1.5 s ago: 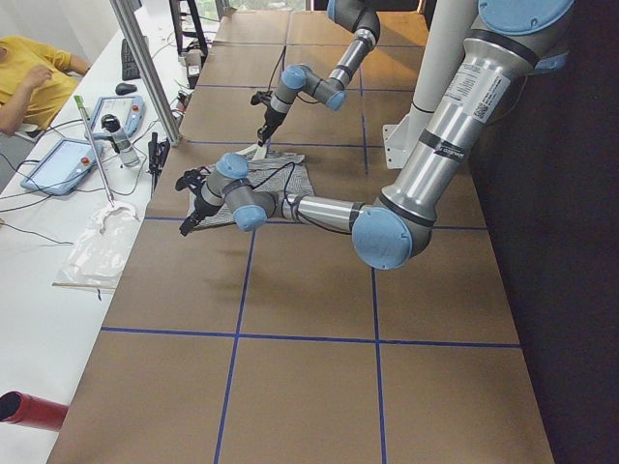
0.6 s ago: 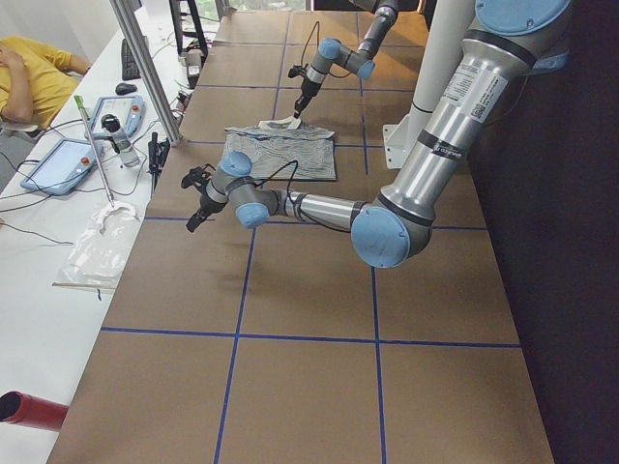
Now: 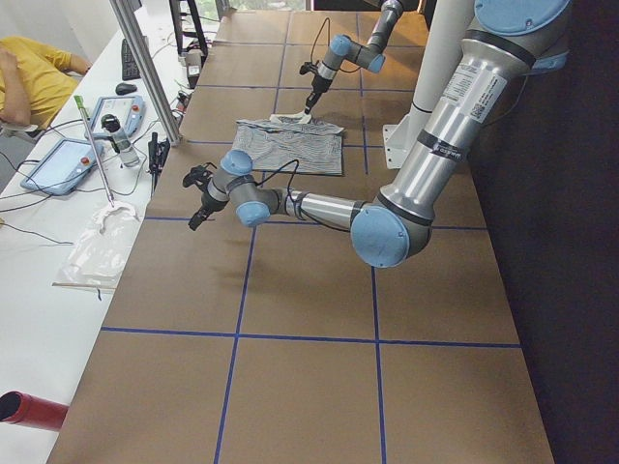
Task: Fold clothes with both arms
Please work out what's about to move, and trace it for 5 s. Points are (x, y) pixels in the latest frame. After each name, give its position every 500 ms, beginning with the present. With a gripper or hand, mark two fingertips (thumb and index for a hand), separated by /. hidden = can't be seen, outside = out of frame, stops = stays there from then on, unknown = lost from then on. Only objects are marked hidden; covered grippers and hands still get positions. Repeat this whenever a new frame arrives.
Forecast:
human hand on the left: (3, 56)/(0, 49) outside outside outside (57, 92)/(69, 102) stops
human hand on the right: outside outside outside outside (68, 67)/(75, 72) (70, 69)/(80, 73) (74, 73)/(84, 75) (76, 73)/(88, 75) (79, 73)/(91, 75) stops
robot's right gripper: (306, 114)/(306, 114) (307, 113)/(307, 113) (307, 111)/(310, 105) (318, 109)/(320, 97) (329, 122)/(328, 108) (333, 130)/(332, 122) (338, 130)/(336, 124) (341, 131)/(339, 125) stops

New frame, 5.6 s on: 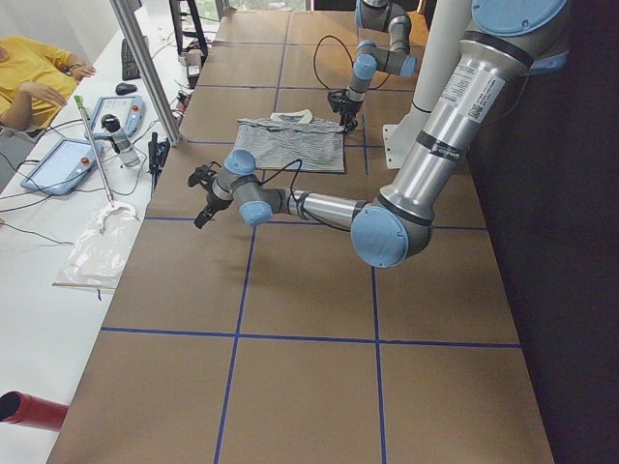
human hand on the right: (81, 73)/(94, 74) (81, 73)/(94, 74) (81, 73)/(94, 74) (81, 73)/(94, 74) (81, 73)/(94, 74) (81, 73)/(94, 74) (81, 73)/(94, 74) (81, 73)/(94, 74) (81, 73)/(94, 74) (81, 73)/(94, 74) (66, 64)/(75, 64)
robot's right gripper: (345, 134)/(342, 126) (341, 128)/(340, 128) (338, 123)/(338, 123) (346, 119)/(346, 119) (353, 122)/(351, 114) (341, 119)/(337, 104) (315, 122)/(313, 107) (314, 126)/(311, 111) (314, 127)/(311, 111) (308, 119)/(305, 103) (301, 106)/(297, 90)

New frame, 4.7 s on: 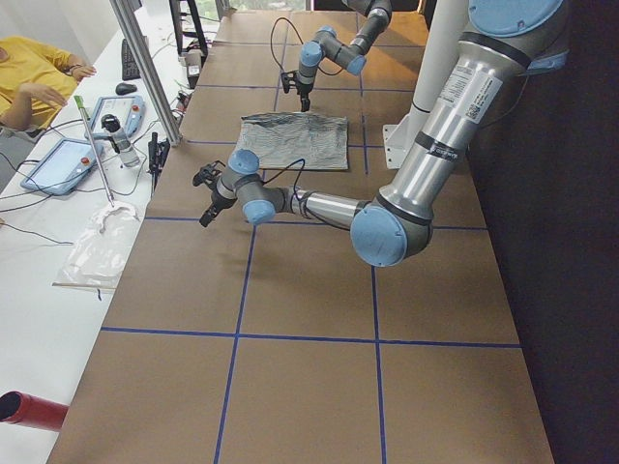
human hand on the right: (81, 73)/(94, 74) (52, 56)/(59, 54) (23, 39)/(23, 33) (4, 27)/(0, 19) (3, 28)/(0, 20) (6, 32)/(0, 25) (8, 35)/(1, 30) (10, 39)/(1, 34) (9, 38)/(1, 33) (19, 45)/(17, 46) (27, 50)/(29, 56)
robot's left gripper: (204, 225)/(220, 209) (205, 224)/(220, 208) (206, 222)/(221, 206) (207, 222)/(222, 206) (208, 222)/(223, 207) (209, 222)/(223, 206) (216, 209)/(229, 191) (252, 183)/(260, 162) (298, 167)/(300, 146) (336, 165)/(332, 147) (343, 165)/(339, 153)
robot's right gripper: (303, 112)/(299, 96) (298, 106)/(295, 90) (282, 121)/(282, 105) (274, 125)/(274, 109) (273, 118)/(272, 101) (270, 102)/(267, 85) (275, 97)/(272, 82) (293, 97)/(294, 88) (302, 94)/(306, 89) stops

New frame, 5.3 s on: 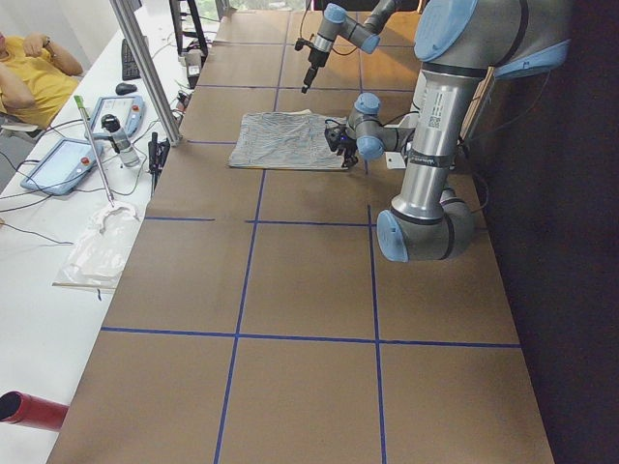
human hand on the left: outside outside (3, 50)/(0, 39) (10, 52)/(19, 50) (13, 52)/(29, 54) (11, 50)/(23, 48) (8, 48)/(18, 41) (10, 47)/(13, 36) (16, 47)/(8, 33) (22, 51)/(13, 39) (20, 50)/(10, 41)
human hand on the right: (26, 50)/(29, 56) (23, 50)/(24, 55) (21, 49)/(19, 54) (22, 51)/(20, 58) (22, 50)/(19, 56) (18, 47)/(13, 48) (15, 43)/(7, 39) (16, 43)/(6, 37) (21, 47)/(12, 41) (21, 47)/(8, 39) (21, 46)/(7, 39)
robot's right gripper: (303, 93)/(307, 88) (303, 93)/(307, 88) (303, 93)/(307, 88) (303, 93)/(307, 88) (303, 94)/(308, 89) (309, 106)/(317, 100) (322, 116)/(330, 112) (332, 122)/(340, 117) (332, 127)/(339, 121) stops

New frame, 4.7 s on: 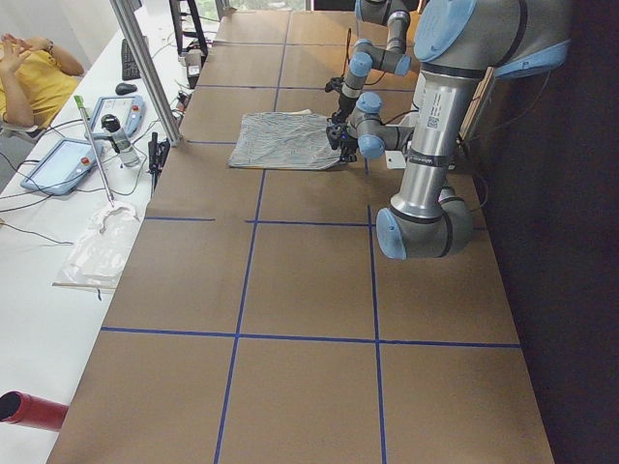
striped shirt: (291, 140) (291, 140) (294, 138) (300, 136) (309, 134) (308, 141) (306, 144) (304, 146) stops
human hand on the left: (24, 53)/(15, 43) (16, 47)/(5, 39) (13, 46)/(1, 40) (14, 49)/(2, 44) (14, 54)/(2, 49) (14, 60)/(2, 57) (15, 63)/(2, 62) (15, 64)/(2, 66) (15, 62)/(2, 61) (14, 59)/(1, 56) (12, 56)/(1, 51)
human hand on the right: (21, 46)/(7, 38) (20, 46)/(7, 40) (18, 47)/(6, 41) (17, 47)/(4, 42) (15, 52)/(3, 50) (14, 55)/(2, 55) (14, 56)/(2, 58) (14, 57)/(3, 61) (14, 56)/(4, 59) (16, 55)/(7, 56) (18, 53)/(10, 52)
robot's left gripper: (341, 161)/(341, 160) (341, 161)/(341, 160) (341, 159)/(341, 159) (345, 141)/(345, 140) (360, 118)/(360, 117) (341, 120)/(341, 120) (313, 129)/(313, 129) (297, 146)/(297, 145) (292, 155)/(292, 154) (290, 160)/(290, 160) (285, 161)/(287, 149)
robot's right gripper: (335, 129)/(342, 123) (338, 127)/(340, 126) (336, 125)/(337, 125) (338, 113)/(338, 113) (351, 93)/(351, 92) (346, 94)/(347, 93) (320, 102)/(321, 102) (300, 113)/(300, 113) (290, 122)/(291, 122) stops

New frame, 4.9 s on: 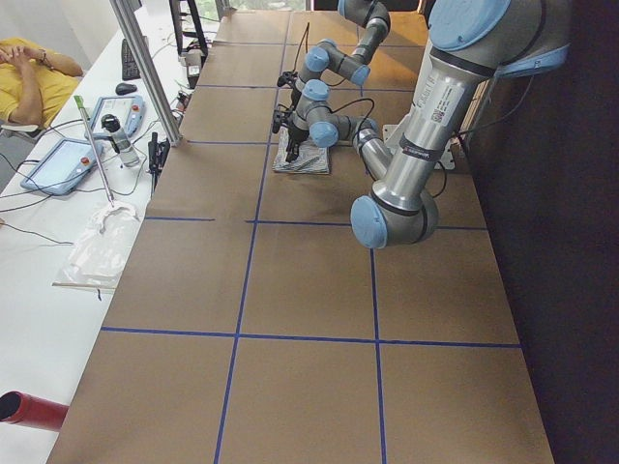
human hand on the left: (12, 56)/(1, 51) (12, 55)/(1, 50) (12, 55)/(2, 49) (12, 54)/(2, 48) (13, 53)/(5, 48) (15, 53)/(7, 47) (16, 52)/(9, 46) (15, 53)/(9, 46) (16, 53)/(11, 46) (19, 52)/(16, 44) (19, 52)/(20, 44)
robot's left gripper: (287, 161)/(288, 152) (284, 162)/(288, 144) (285, 161)/(289, 143) (285, 161)/(289, 143) (285, 161)/(289, 143) (286, 161)/(289, 143) (290, 166)/(291, 148) (291, 171)/(292, 154) (291, 173)/(291, 157) (275, 181)/(277, 166) (251, 188)/(254, 172)
robot's right gripper: (287, 125)/(292, 121) (291, 131)/(299, 120) (301, 140)/(305, 126) (299, 142)/(302, 127) (282, 139)/(285, 124) (262, 125)/(266, 110) (262, 122)/(266, 107) (266, 119)/(270, 105) stops

